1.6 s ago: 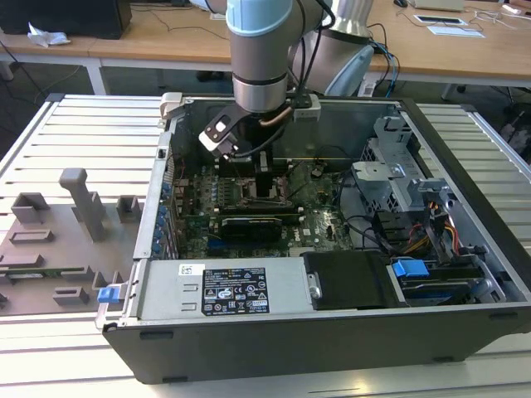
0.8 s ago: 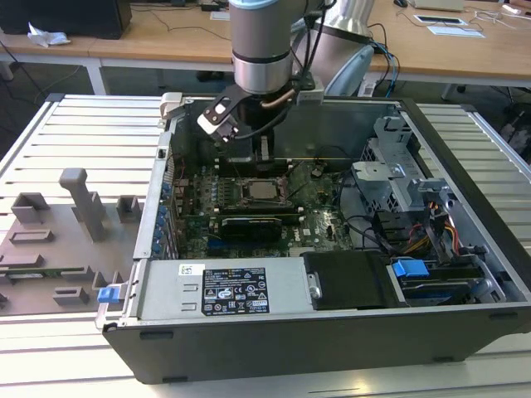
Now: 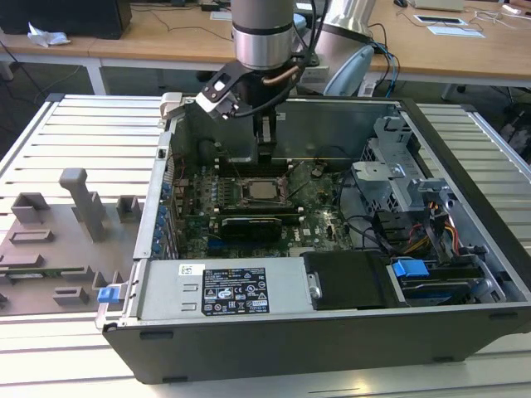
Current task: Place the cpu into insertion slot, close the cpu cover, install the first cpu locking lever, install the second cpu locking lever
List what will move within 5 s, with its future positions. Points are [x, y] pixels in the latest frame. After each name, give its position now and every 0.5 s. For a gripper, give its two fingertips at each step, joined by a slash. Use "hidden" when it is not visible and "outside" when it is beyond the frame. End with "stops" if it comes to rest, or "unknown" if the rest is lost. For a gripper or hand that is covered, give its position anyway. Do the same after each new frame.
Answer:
gripper: [265, 163]/[265, 163] [265, 159]/[265, 159] [276, 159]/[276, 159] [293, 159]/[293, 159] [304, 159]/[304, 159] [312, 159]/[312, 159] [318, 159]/[318, 159] [321, 164]/[321, 164] [320, 165]/[320, 165] [318, 170]/[318, 169] [314, 172]/[314, 172]

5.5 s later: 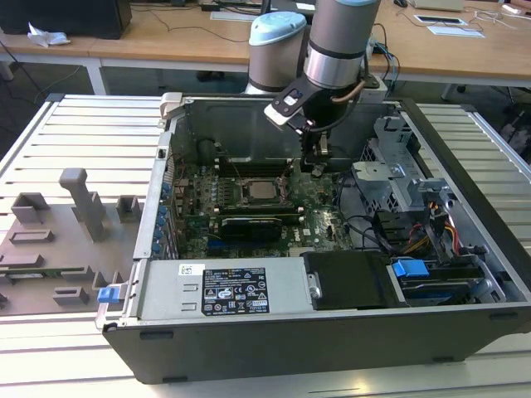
metal CPU socket cover: [285, 177] [284, 177] [282, 177] [274, 181] [264, 190] stops
thin metal locking lever: [293, 187] [290, 186] [287, 185] [284, 184] [280, 184] [278, 184] [275, 185] [272, 186] [270, 187] [268, 190] [267, 193]
gripper: [306, 171]/[306, 171] [301, 171]/[301, 171] [295, 171]/[295, 171] [290, 172]/[290, 171] [284, 172]/[284, 171] [275, 172]/[275, 172] [269, 172]/[269, 172] [265, 173]/[265, 172] [260, 173]/[260, 173] [256, 175]/[256, 175] [255, 181]/[255, 181]

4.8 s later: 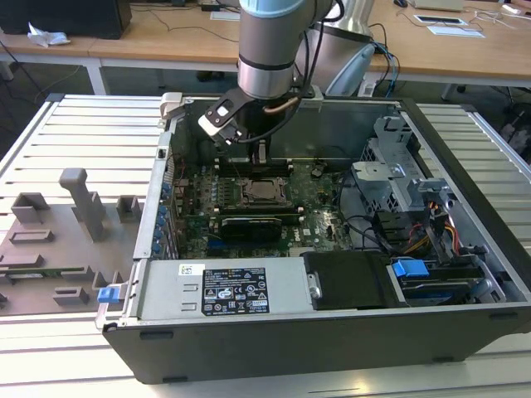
gripper: [255, 178]/[255, 178] [254, 184]/[254, 184] [249, 188]/[249, 188] [248, 190]/[248, 190] [248, 190]/[248, 189] [251, 187]/[251, 187] [268, 187]/[268, 187] [272, 185]/[272, 185] [273, 179]/[273, 179] [274, 170]/[274, 170] [274, 164]/[274, 163]

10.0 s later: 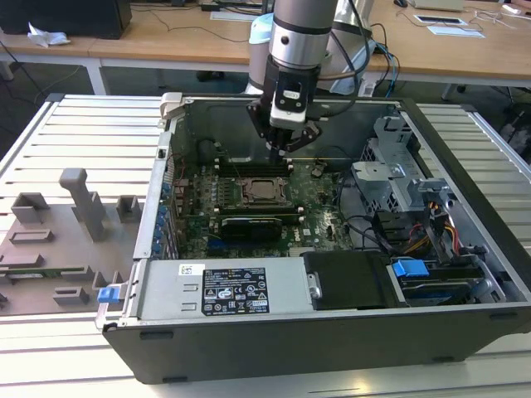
gripper: [275, 165]/[275, 164] [276, 165]/[275, 165] [276, 165]/[276, 165] [277, 166]/[276, 166] [277, 166]/[277, 166] [278, 166]/[278, 166] [278, 163]/[277, 163] [277, 162]/[277, 162] [277, 162]/[277, 162] [276, 162]/[276, 162] [262, 162]/[262, 162]

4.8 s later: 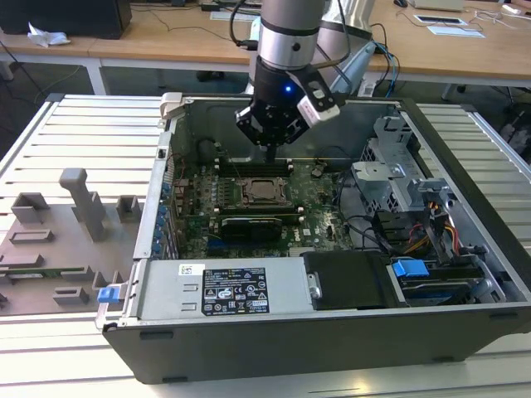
thin metal locking lever: [235, 167] [235, 167] [235, 167] [235, 167] [235, 167] [235, 167] [237, 166] [241, 166] [247, 165] [250, 167] [253, 168]
gripper: [269, 162]/[269, 162] [253, 162]/[252, 162] [243, 162]/[243, 162] [235, 163]/[234, 163] [231, 163]/[231, 163] [222, 158]/[222, 158] [224, 157]/[224, 157] [232, 157]/[232, 157] [244, 157]/[244, 157] [255, 157]/[255, 157] [261, 157]/[261, 157]

